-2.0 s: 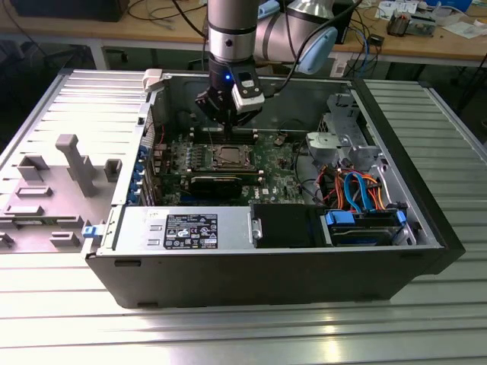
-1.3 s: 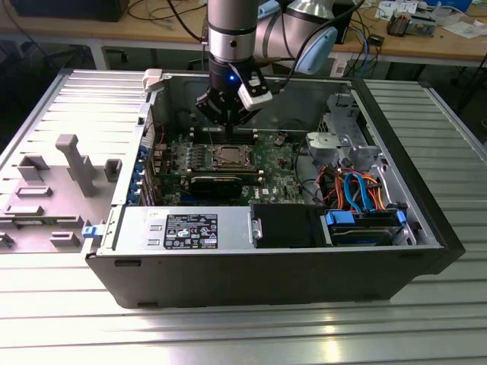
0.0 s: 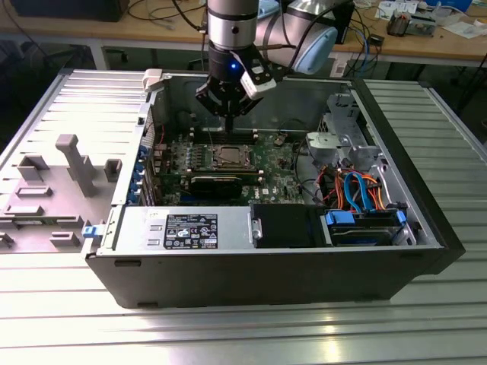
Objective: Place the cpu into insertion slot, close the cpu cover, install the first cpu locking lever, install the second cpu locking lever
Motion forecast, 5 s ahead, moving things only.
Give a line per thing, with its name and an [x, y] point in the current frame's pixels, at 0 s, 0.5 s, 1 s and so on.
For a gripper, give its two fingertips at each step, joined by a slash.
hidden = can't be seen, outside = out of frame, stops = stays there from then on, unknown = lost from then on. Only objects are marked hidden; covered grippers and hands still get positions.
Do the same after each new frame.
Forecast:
black robot gripper: [228, 132]/[231, 132] [225, 132]/[228, 132] [221, 132]/[224, 132] [216, 132]/[219, 132] [211, 132]/[214, 132] [206, 132]/[209, 132] [204, 132]/[207, 132] [202, 132]/[205, 132] stops

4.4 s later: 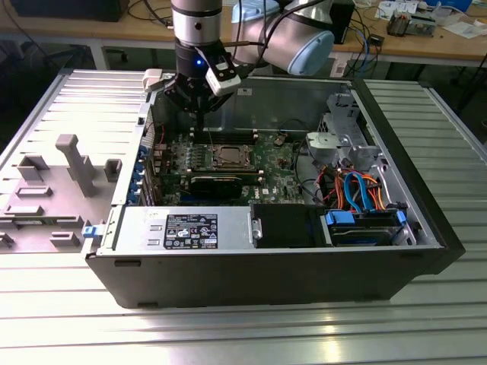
metal cpu locking lever: [211, 138] [211, 138] [211, 138] [211, 138] [212, 138] [212, 138] [212, 138] [217, 138] [222, 138] stops
black robot gripper: [199, 131]/[202, 131] [199, 130]/[202, 130] [199, 129]/[202, 129] [201, 128]/[204, 128] [203, 128]/[206, 128] [205, 128]/[208, 128] [207, 128]/[210, 128] [208, 127]/[212, 127] [210, 127]/[213, 127] stops

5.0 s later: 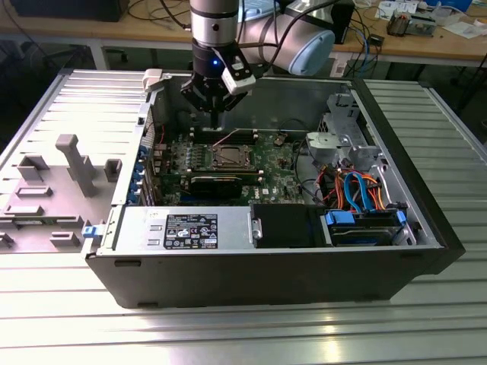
black robot gripper: [213, 129]/[216, 129] [213, 129]/[216, 129] [213, 130]/[216, 130] [214, 131]/[217, 131] [214, 132]/[217, 132] [216, 134]/[219, 134] [219, 135]/[222, 135] [222, 136]/[225, 136] [225, 137]/[228, 137] stops

